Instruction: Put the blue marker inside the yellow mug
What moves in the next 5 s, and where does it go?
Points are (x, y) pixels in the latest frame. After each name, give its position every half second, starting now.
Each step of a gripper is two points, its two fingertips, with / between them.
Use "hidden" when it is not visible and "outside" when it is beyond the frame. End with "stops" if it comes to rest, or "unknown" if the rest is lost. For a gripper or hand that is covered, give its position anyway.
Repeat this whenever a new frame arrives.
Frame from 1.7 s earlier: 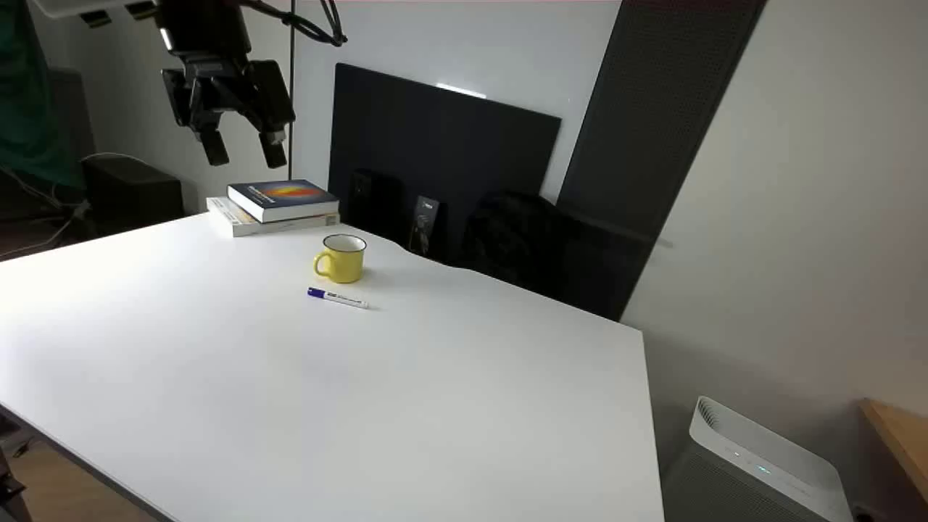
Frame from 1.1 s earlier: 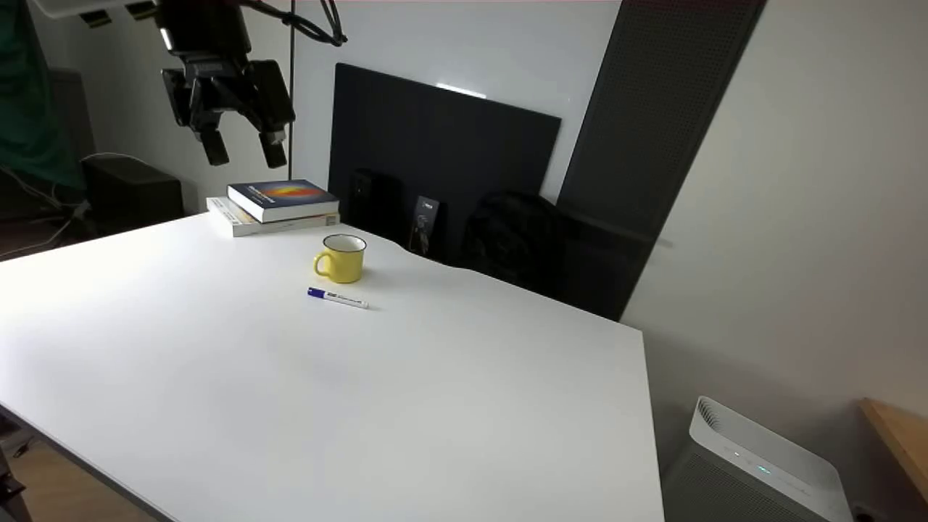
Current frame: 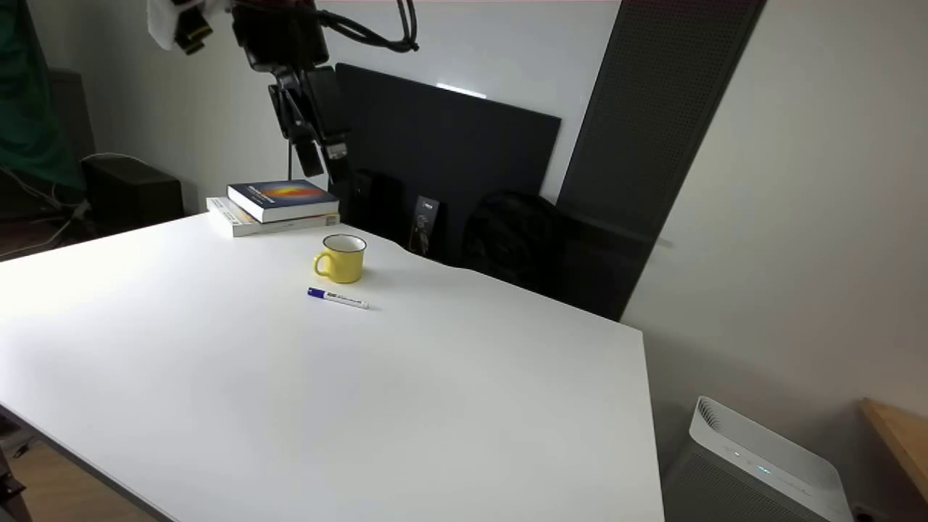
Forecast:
gripper: (343, 179)/(317, 172) (372, 199)/(366, 184) (420, 237)/(431, 211) (477, 243)/(496, 218) (488, 238)/(499, 219) (484, 231)/(487, 216) (468, 228)/(467, 215) (449, 219)/(446, 205) (444, 217)/(440, 203) stops

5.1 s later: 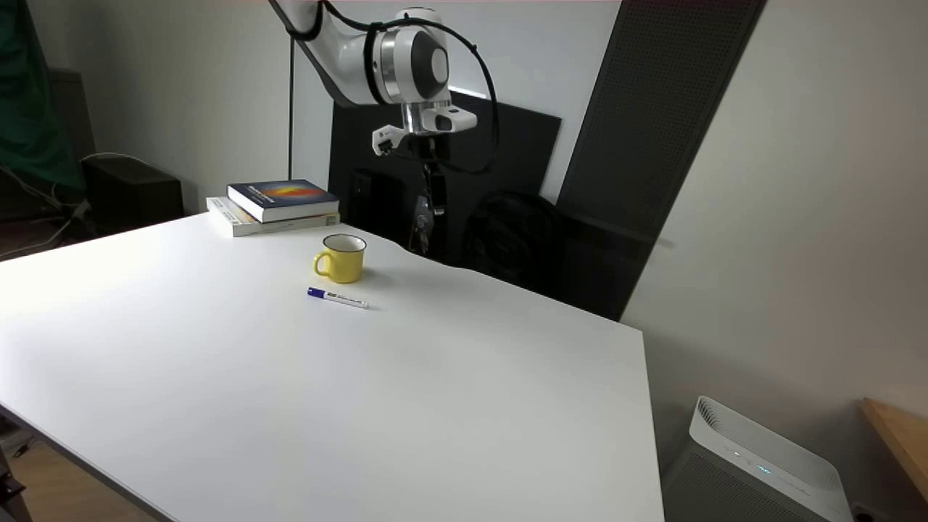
gripper: (440, 224)/(434, 209) (439, 254)/(436, 238) (425, 281)/(425, 264) (407, 292)/(407, 276) (389, 301)/(390, 285) (373, 304)/(379, 288) (369, 309)/(375, 291) (354, 311)/(365, 293) (353, 311)/(362, 297) (359, 305)/(361, 301) (374, 303)/(376, 300)

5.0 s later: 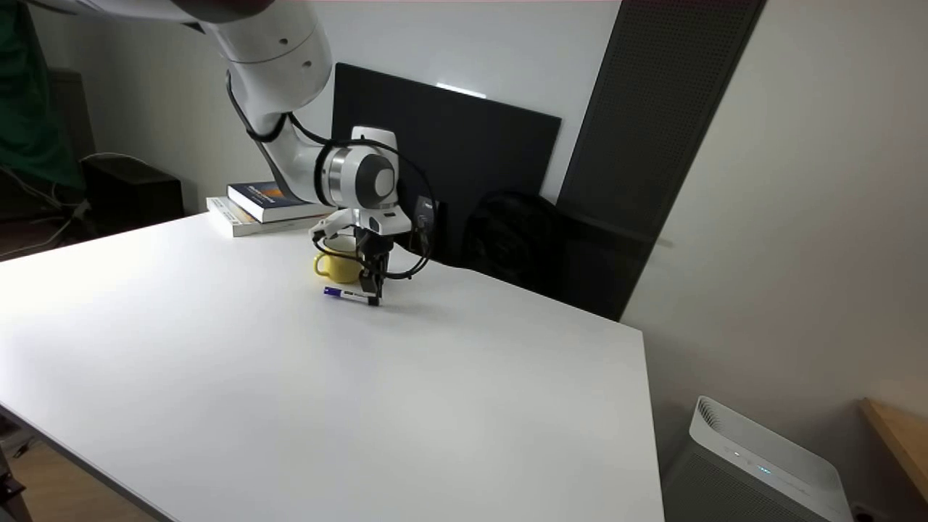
blue-capped white marker: (354, 296) (378, 278) (392, 253) (389, 235) (385, 220) (376, 227) (370, 232) (359, 239) (351, 249) stops
gripper: (374, 303)/(376, 300) (400, 284)/(402, 281) (415, 253)/(415, 250) (415, 225)/(414, 222) (406, 213)/(404, 210) (394, 217)/(392, 215) (386, 222)/(383, 220) (376, 227)/(374, 224) (367, 237)/(364, 234) (373, 239)/(363, 228) (389, 217)/(378, 203)

